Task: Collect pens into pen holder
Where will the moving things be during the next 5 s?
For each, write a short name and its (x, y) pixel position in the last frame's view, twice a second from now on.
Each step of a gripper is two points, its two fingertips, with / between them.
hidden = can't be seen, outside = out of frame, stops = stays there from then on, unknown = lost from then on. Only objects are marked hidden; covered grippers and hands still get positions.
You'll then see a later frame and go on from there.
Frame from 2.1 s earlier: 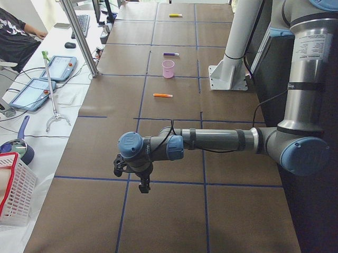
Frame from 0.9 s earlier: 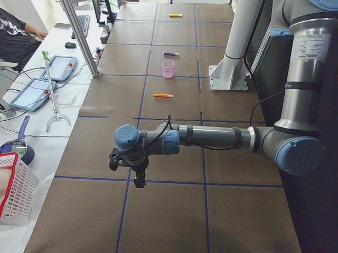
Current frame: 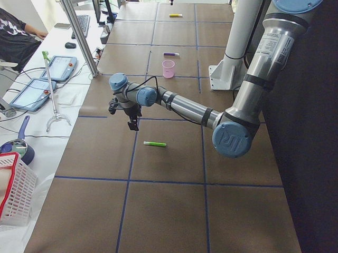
robot's left gripper: (137, 131)/(140, 118) (139, 127)/(143, 114) (140, 129)/(143, 116) (139, 135)/(143, 123) (140, 145)/(143, 133) (145, 148)/(148, 135) (149, 149)/(152, 136) (150, 149)/(153, 138) (151, 148)/(152, 141) (151, 146)/(152, 142) (151, 145)/(151, 142)
robot's right gripper: (171, 6)/(170, 2) (174, 13)/(173, 8) (175, 15)/(174, 11) stops

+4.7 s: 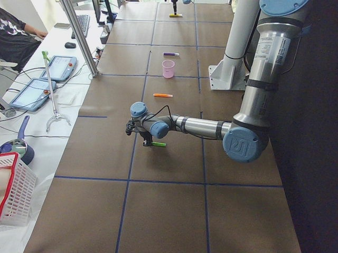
green pen: (155, 144) (155, 141) (152, 132) (142, 108) (138, 88) (139, 70) (144, 60) (151, 52) (159, 57) (164, 60) (164, 60)
robot's left gripper: (151, 145)/(151, 143) (151, 144)/(151, 142) (151, 137)/(151, 134) (137, 113)/(138, 111) (132, 83)/(133, 81) (132, 68)/(134, 66) (136, 58)/(137, 56) (147, 51)/(148, 48) (155, 53)/(156, 51) (159, 55)/(160, 53) (157, 55)/(158, 53)

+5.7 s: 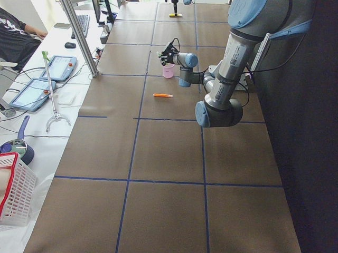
green pen: (164, 59) (167, 62) (168, 65) (168, 67) stops
yellow pen: (176, 15) (176, 15) (176, 15) (176, 15) (176, 15) (176, 15) (176, 15) (176, 15) (176, 15) (172, 13) (167, 12)
robot's left gripper: (159, 57)/(161, 55) (164, 59)/(166, 57) (163, 61)/(168, 55) (158, 59)/(165, 49) (150, 58)/(157, 48) (151, 74)/(156, 63) (156, 81)/(160, 72) (156, 82)/(160, 73) (156, 83)/(160, 73) (156, 84)/(160, 74) (156, 89)/(160, 80)
robot's right gripper: (175, 17)/(175, 12) (176, 17)/(175, 12) (176, 17)/(175, 12) (176, 17)/(175, 12) (175, 17)/(175, 12) (175, 17)/(175, 12) (176, 17)/(175, 12) (176, 17)/(176, 14) (176, 16)/(176, 15) (175, 16)/(175, 15) (167, 13)/(167, 12)

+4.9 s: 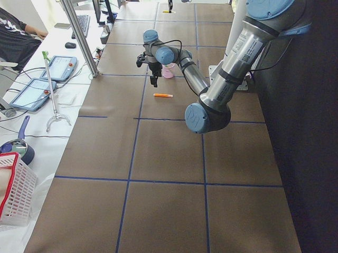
yellow pen: (169, 12) (163, 14) (156, 17) (153, 21) (158, 27) (163, 33) (161, 39) (159, 44) (161, 49) (164, 54) (166, 61)
robot's left gripper: (156, 87)/(160, 78) (159, 93)/(163, 84) (159, 98)/(163, 89) (157, 100)/(161, 90) stops
robot's right gripper: (169, 14)/(169, 13) (162, 10)/(162, 9) (156, 14)/(155, 13) (154, 24)/(153, 24) (161, 33)/(160, 32) (165, 36)/(164, 35) (166, 41)/(165, 40) (161, 48)/(160, 47) (158, 51)/(158, 50) (164, 56)/(163, 55) (166, 60)/(166, 58)

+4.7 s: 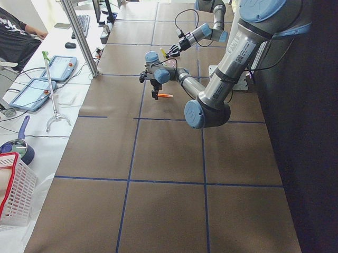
orange pen: (163, 95) (163, 95) (163, 95) (163, 95) (163, 95) (163, 96) (163, 97) (161, 93) (159, 87) (156, 75) (152, 60)
yellow pen: (165, 55) (167, 65) (168, 69) (168, 69) (168, 69) (168, 69) (168, 69) hidden hidden hidden hidden
robot's left gripper: (157, 100)/(161, 91) (157, 100)/(161, 91) (157, 100)/(161, 91) (157, 100)/(161, 91) (158, 100)/(161, 92) (159, 99)/(161, 95) (159, 99)/(160, 96) (160, 98)/(160, 97) (156, 90)/(157, 88) (151, 74)/(152, 73) (148, 58)/(149, 56)
robot's right gripper: (165, 58)/(165, 57) (166, 60)/(166, 59) (168, 61)/(166, 55) (162, 53)/(160, 46) (159, 45)/(157, 38) (159, 39)/(158, 33) (161, 39)/(160, 32) (161, 38)/(160, 32) (161, 41)/(161, 35) (166, 51)/(165, 45) (169, 57)/(168, 51)

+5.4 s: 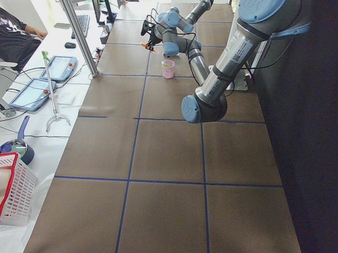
orange pen: (149, 48) (151, 48) (155, 51) (160, 57) (165, 62) (167, 64) (168, 67) stops
robot's left gripper: (147, 49)/(147, 47) (149, 45)/(149, 43) (153, 51)/(154, 49) (159, 59)/(160, 57) (163, 61)/(163, 59) (165, 62)/(166, 59) (166, 63)/(168, 54) (165, 61)/(168, 49) (163, 56)/(167, 45) (158, 57)/(162, 46) (155, 58)/(160, 47)

